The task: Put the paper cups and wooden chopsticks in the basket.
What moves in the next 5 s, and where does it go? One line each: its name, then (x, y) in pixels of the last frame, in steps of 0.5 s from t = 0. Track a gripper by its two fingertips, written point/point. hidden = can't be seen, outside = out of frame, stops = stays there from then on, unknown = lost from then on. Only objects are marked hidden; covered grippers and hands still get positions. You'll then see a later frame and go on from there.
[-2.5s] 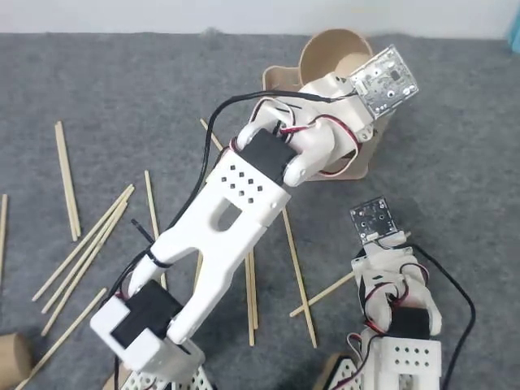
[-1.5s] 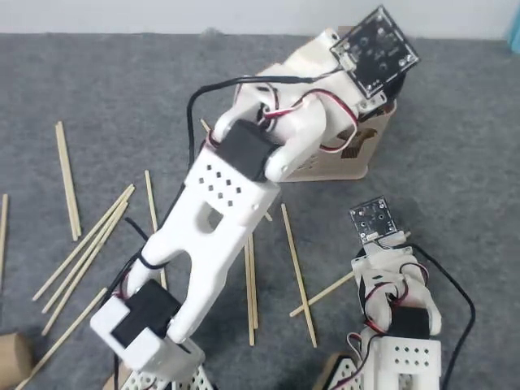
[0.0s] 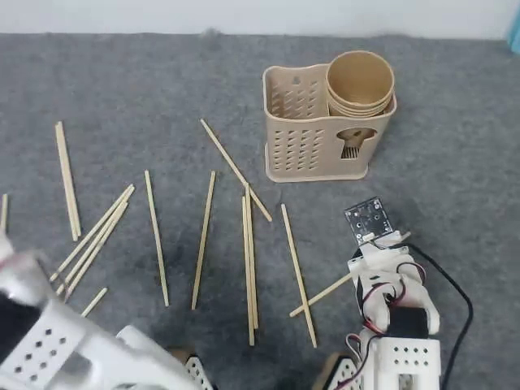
brown paper cup: hidden hidden hidden (5, 318) (5, 269) (3, 270) (6, 313) (11, 351) (12, 360) (12, 363) (15, 357)

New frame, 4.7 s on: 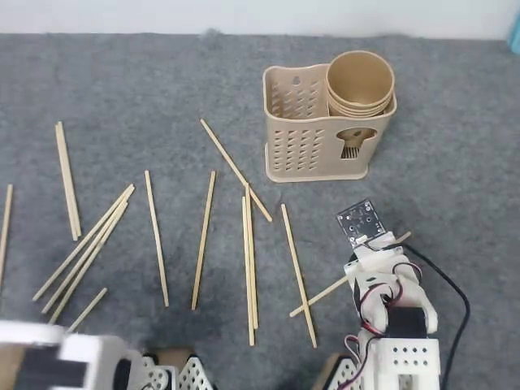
brown paper cup: (12, 364) (16, 352) (14, 339) (11, 325) (10, 302) (9, 279) (9, 275) (11, 283) (6, 278) hidden hidden
wooden chopstick: (2, 253) (2, 253) (2, 253) (3, 252) (5, 248) (7, 244) (8, 242) (8, 242) (8, 242) (8, 242) (13, 242)
left gripper: outside outside outside outside outside (0, 307)/(6, 280) outside outside (0, 272)/(11, 209) (0, 297)/(7, 210) (0, 313)/(23, 244)

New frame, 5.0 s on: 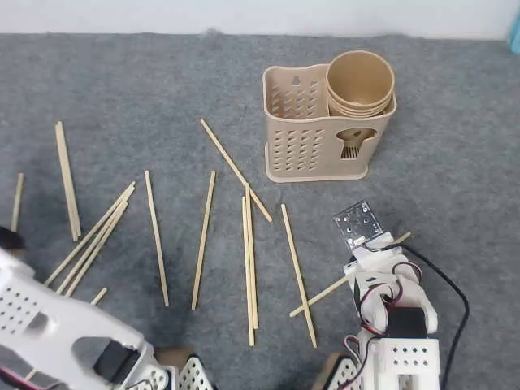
brown paper cup: hidden hidden (6, 335) hidden hidden hidden (89, 124) (249, 45) (285, 52) (321, 58) (348, 64)
left gripper: (0, 313)/(23, 244) (4, 319)/(45, 265) (3, 313)/(20, 272) (1, 305)/(11, 284) (0, 301)/(5, 291) outside (90, 98)/(103, 94) (255, 18)/(268, 12) (297, 36)/(310, 33) (340, 54)/(351, 54) (366, 62)/(384, 67)

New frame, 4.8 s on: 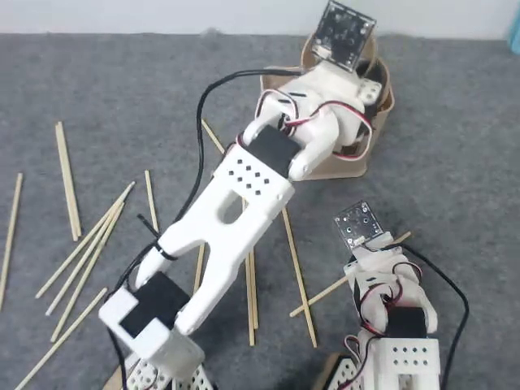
brown paper cup: (343, 62) (355, 67) (358, 76) (358, 76) (358, 76) (358, 77) stops
left gripper: (366, 65)/(376, 67) (366, 57)/(395, 67) (320, 32)/(413, 91) (162, 75)/(247, 87) (158, 89)/(224, 84) (257, 84)/(295, 83) (355, 80)/(366, 82) (290, 92)/(296, 93) (184, 109)/(191, 108) (92, 139)/(100, 138) (68, 211)/(75, 210)
right gripper: (370, 254)/(376, 253) (370, 254)/(376, 253) (370, 254)/(376, 253) (370, 254)/(376, 253) (370, 254)/(376, 253) (370, 254)/(376, 253) (370, 254)/(376, 253) (370, 254)/(376, 253) (370, 254)/(376, 253) (370, 254)/(376, 252) (355, 246)/(363, 243)

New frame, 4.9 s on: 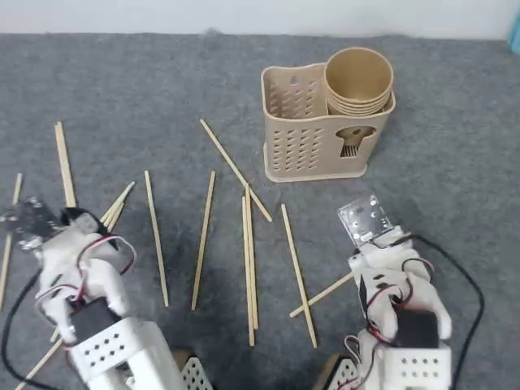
wooden chopstick: (299, 275) (299, 275) (299, 275) (299, 275) (299, 275) (304, 273) (308, 231) (297, 137) hidden (320, 58) (317, 72)
left gripper: (65, 210)/(71, 208) (81, 218)/(88, 216) (87, 218)/(94, 216) stops
right gripper: (370, 252)/(377, 250) (295, 222)/(309, 214) (276, 217)/(294, 207) (279, 220)/(298, 209) (277, 225)/(296, 214) (279, 225)/(291, 218) (278, 191)/(284, 187) (273, 102)/(281, 99) (284, 27)/(293, 25) (311, 11)/(321, 10) (318, 75)/(330, 71)

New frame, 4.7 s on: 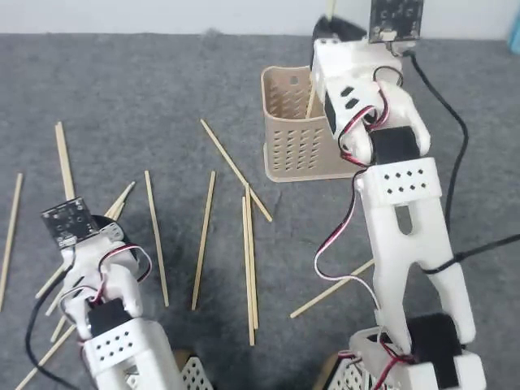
wooden chopstick: (320, 58) (316, 81) (311, 104) stops
wooden chopstick: (350, 275) (350, 275) (350, 275) (350, 275) (350, 275) (351, 278) (352, 285) (353, 292) hidden (314, 164) (322, 88)
right gripper: (323, 18)/(334, 17) (314, 113)/(328, 107) (304, 207)/(322, 197) (308, 307)/(309, 286) (308, 309)/(310, 290) (307, 305)/(308, 291) (304, 298)/(304, 288) (301, 291)/(301, 285) (296, 265)/(299, 258) (301, 128)/(314, 126) (317, 40)/(330, 38)

